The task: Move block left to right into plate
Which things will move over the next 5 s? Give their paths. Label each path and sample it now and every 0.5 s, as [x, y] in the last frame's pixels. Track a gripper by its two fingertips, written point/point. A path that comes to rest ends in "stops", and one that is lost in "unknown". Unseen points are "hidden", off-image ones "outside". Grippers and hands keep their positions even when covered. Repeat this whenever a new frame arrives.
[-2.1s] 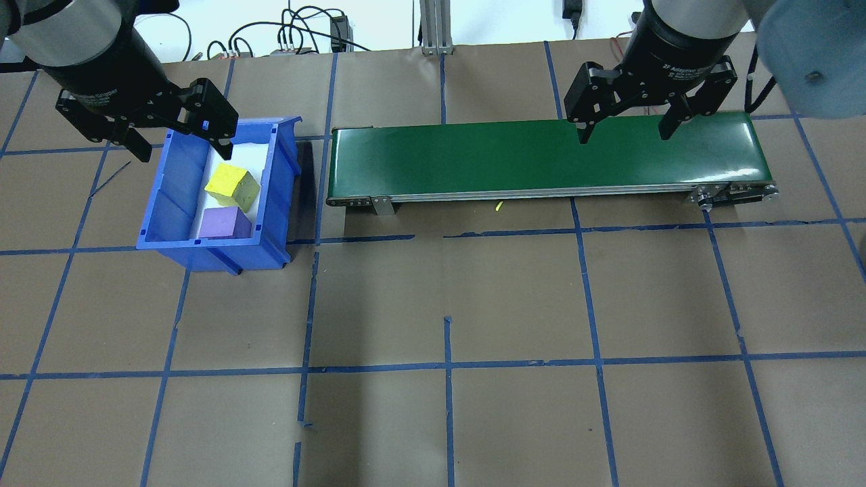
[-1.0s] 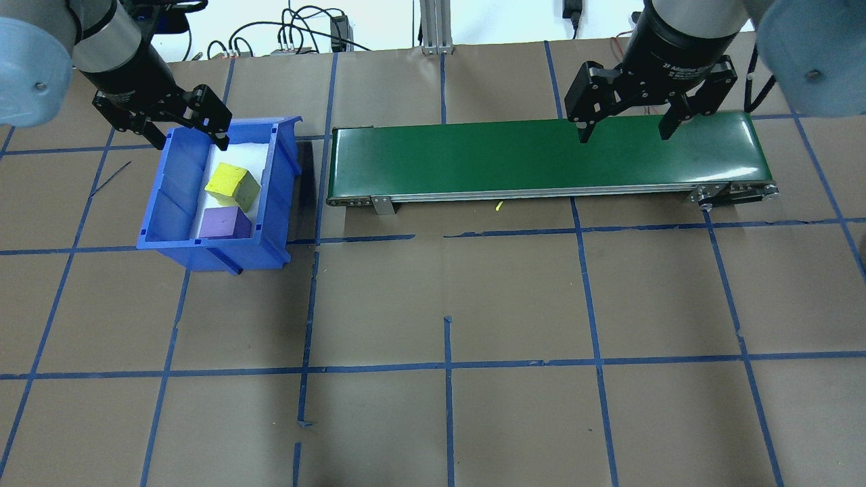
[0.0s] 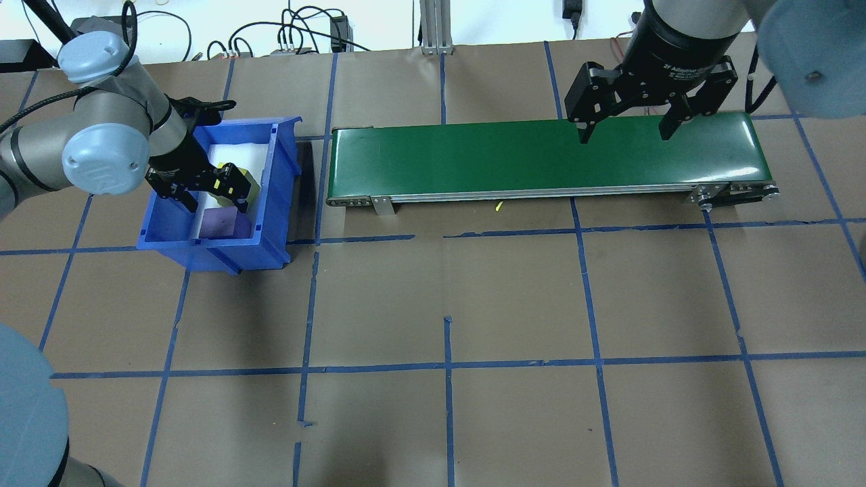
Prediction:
purple cube: [225, 227] [222, 227] [211, 207] [212, 161] [259, 129] [317, 135] [357, 149] [373, 152] [391, 147] [408, 146] [426, 145]
robot's left gripper: [196, 209]/[242, 210] [218, 236]/[231, 237] [214, 217]/[223, 218] [201, 158]/[212, 158] [260, 130]/[273, 130] [329, 133]/[345, 134] [335, 148]/[380, 151] [330, 141]/[379, 145] [240, 126]/[294, 126] [190, 143]/[243, 135] [209, 160]/[257, 148]

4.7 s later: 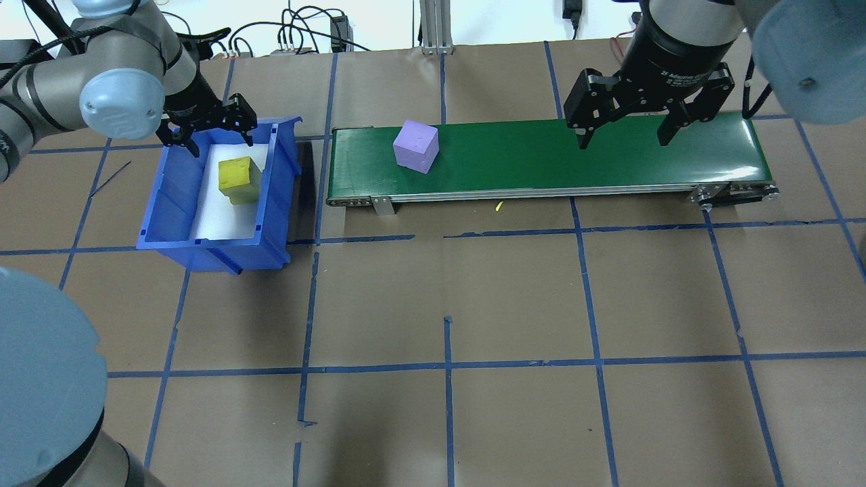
purple cube: [415, 146] [434, 145] [452, 145] [469, 144] [487, 143] [506, 142] [522, 142] [539, 141] [557, 141] [574, 139] [591, 139]
yellow cube: [240, 180] [240, 180] [240, 180] [241, 181] [234, 170] [216, 153] [254, 152] [313, 158] [346, 158] [356, 152] [360, 149]
robot's left gripper: [199, 151]/[249, 141] [211, 166]/[258, 154] [213, 180]/[256, 169] [242, 184]/[253, 181] [230, 172]/[239, 169] [209, 155]/[219, 152] [251, 153]/[261, 151] [312, 157]/[322, 157] [348, 162]/[358, 163] [336, 148]/[379, 150] [329, 138]/[378, 141]
robot's right gripper: [583, 143]/[658, 141] [585, 144]/[659, 142] [585, 145]/[659, 142] [584, 145]/[659, 142] [585, 145]/[660, 142] [585, 147]/[659, 144] [585, 148]/[659, 145] [598, 140]/[672, 139] [634, 94]/[706, 97] [625, 82]/[687, 88] [621, 104]/[673, 116]

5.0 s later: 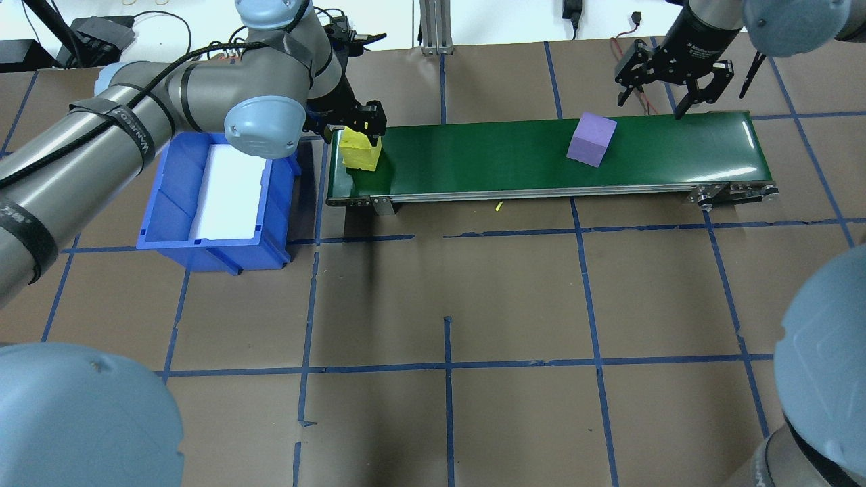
purple cube: [591, 139] [609, 138] [627, 138] [636, 137] [645, 139] [664, 137] [780, 150] hidden hidden hidden hidden
yellow cube: [360, 149] [375, 146] [393, 145] [410, 145] [428, 144] [445, 143] [462, 142] [479, 142] [497, 142] [513, 141] [531, 140]
robot's left gripper: [329, 138]/[378, 141] [294, 129]/[351, 132] [202, 140]/[272, 144] [181, 163]/[255, 164] [201, 168]/[273, 166] [206, 169]/[277, 166] [169, 175]/[246, 175] [150, 178]/[227, 176] [153, 187]/[230, 183] stops
robot's right gripper: [621, 104]/[673, 116] [618, 108]/[664, 126] [611, 119]/[656, 135] [610, 124]/[654, 139] [620, 135]/[653, 144] [650, 141]/[662, 143] [764, 146]/[777, 147] outside outside outside outside

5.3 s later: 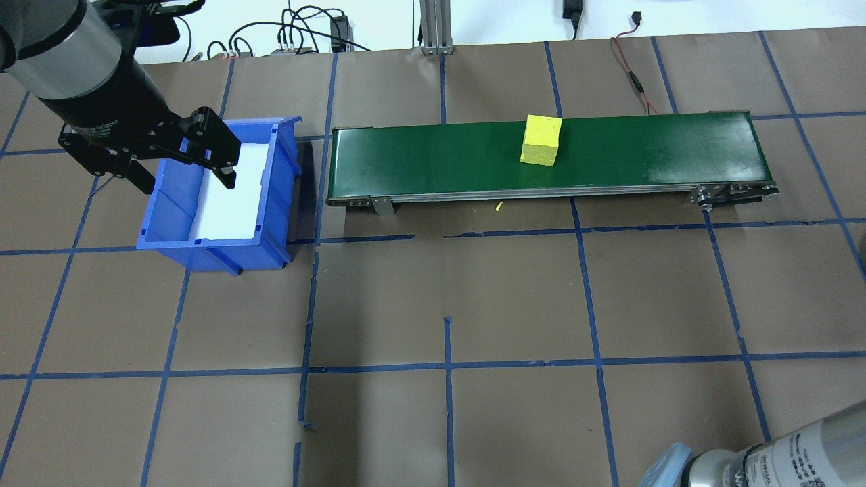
yellow cube: [541, 139] [559, 139] [577, 138] [595, 138] [614, 137] [632, 137] [649, 137] [658, 137] [681, 136] [770, 156] [858, 196]
robot's right gripper: outside [789, 126]/[832, 122] [689, 109]/[730, 114] [655, 116]/[703, 124] [647, 116]/[694, 124] [630, 118]/[676, 128] [624, 125]/[670, 136] [635, 137]/[657, 142] [663, 137]/[678, 139] [761, 151]/[778, 149] outside

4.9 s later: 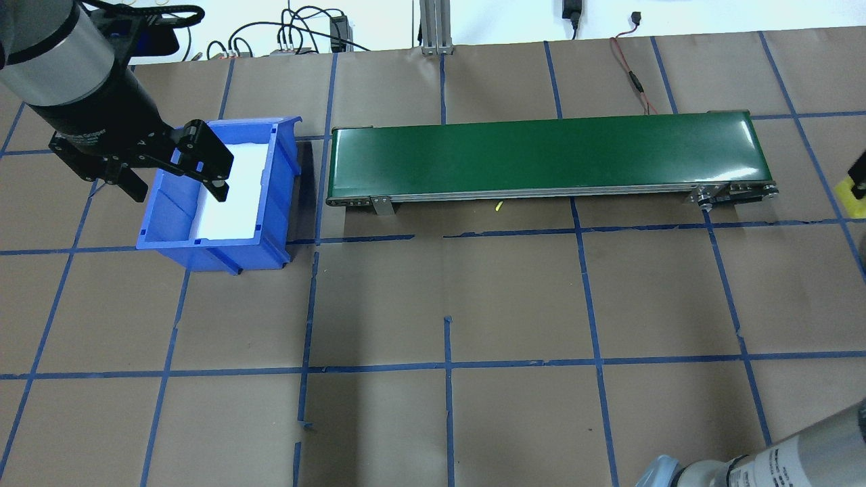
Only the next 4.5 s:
robot's right gripper: [863, 200]/outside outside outside outside outside outside outside [723, 131]/[806, 131] [582, 120]/[662, 125] [586, 118]/[666, 117]

